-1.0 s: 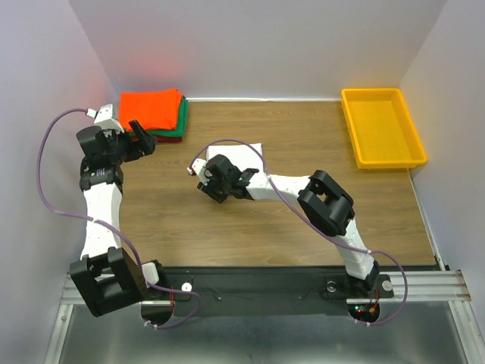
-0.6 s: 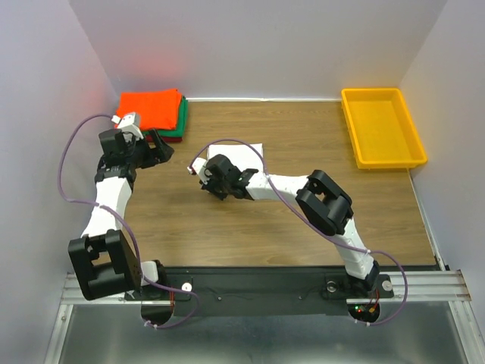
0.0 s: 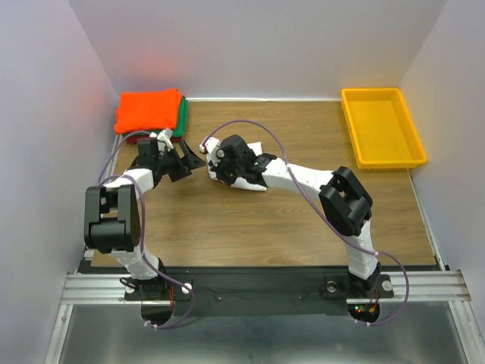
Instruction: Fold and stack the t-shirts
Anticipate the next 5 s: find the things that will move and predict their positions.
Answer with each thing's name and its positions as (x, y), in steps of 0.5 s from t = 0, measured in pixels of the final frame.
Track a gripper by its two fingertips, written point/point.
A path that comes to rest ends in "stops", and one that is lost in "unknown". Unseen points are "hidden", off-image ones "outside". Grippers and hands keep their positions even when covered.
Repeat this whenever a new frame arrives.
folded white t-shirt: (237, 167) (236, 168) (236, 167) (236, 166) (238, 165) (239, 166) (238, 167) (237, 164) (233, 155) (208, 122) (183, 106)
robot's left gripper: (190, 171)/(204, 163) (209, 172)/(220, 160) (213, 169)/(223, 157) (214, 166)/(224, 155) (199, 172)/(213, 159) (206, 177)/(219, 162) (217, 175)/(228, 161) (220, 166)/(228, 157) (221, 140)/(221, 140) (200, 102)/(202, 102) (179, 87)/(180, 87)
robot's right gripper: (217, 177)/(217, 177) (215, 180)/(215, 180) (213, 173)/(213, 173) (213, 171)/(213, 171) (219, 164)/(219, 164) (219, 171)/(219, 171) (218, 176)/(218, 176) (216, 175)/(216, 175) (221, 175)/(238, 163) (255, 168)/(274, 158) (256, 170)/(275, 160)

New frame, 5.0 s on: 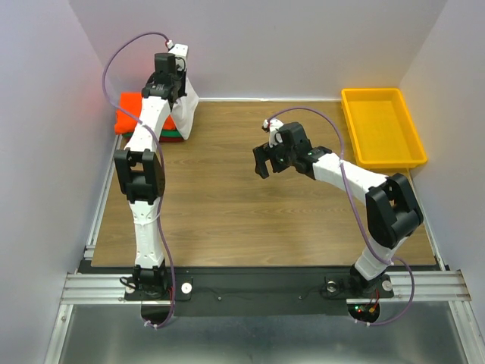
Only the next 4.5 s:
folded white t-shirt: (183, 106) (183, 98) (171, 86) (158, 100) (152, 106) (148, 108) stops
robot's left gripper: (179, 87)/(180, 87) (177, 80)/(179, 81) (164, 71)/(166, 71) (148, 88)/(149, 88) (136, 93)/(137, 93) (115, 93)/(132, 93) (119, 93)/(121, 93) (121, 116)/(123, 116) (110, 123)/(118, 122) (83, 76)/(114, 79)
robot's right gripper: (256, 170)/(275, 160) (256, 170)/(275, 160) (256, 170)/(275, 160) (256, 173)/(275, 163) (256, 175)/(274, 165) (255, 175)/(274, 165) (255, 174)/(274, 164) (256, 175)/(274, 164) (259, 177)/(278, 166) (289, 157)/(311, 148)

